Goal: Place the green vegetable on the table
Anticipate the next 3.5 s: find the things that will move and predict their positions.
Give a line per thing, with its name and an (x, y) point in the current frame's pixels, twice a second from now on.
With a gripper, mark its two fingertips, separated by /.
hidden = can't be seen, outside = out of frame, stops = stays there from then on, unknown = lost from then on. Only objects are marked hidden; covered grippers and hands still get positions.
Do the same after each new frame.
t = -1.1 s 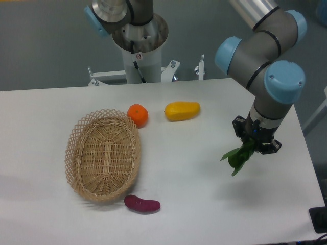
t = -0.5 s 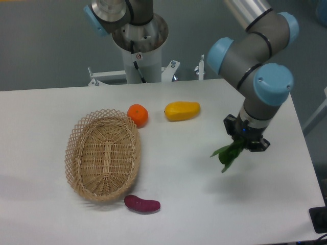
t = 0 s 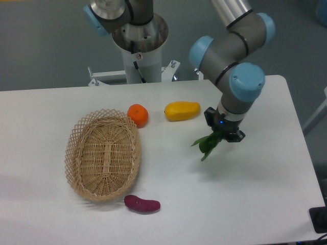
green bok choy: (211, 142) (208, 143) (205, 144) (207, 147) (212, 150) stops
gripper: (218, 136)/(217, 135) (207, 134)/(206, 133) (216, 137)/(202, 124) (230, 140)/(210, 123) (251, 144)/(228, 126) (269, 156)/(243, 138) (277, 165)/(250, 146) (278, 165)/(251, 146)

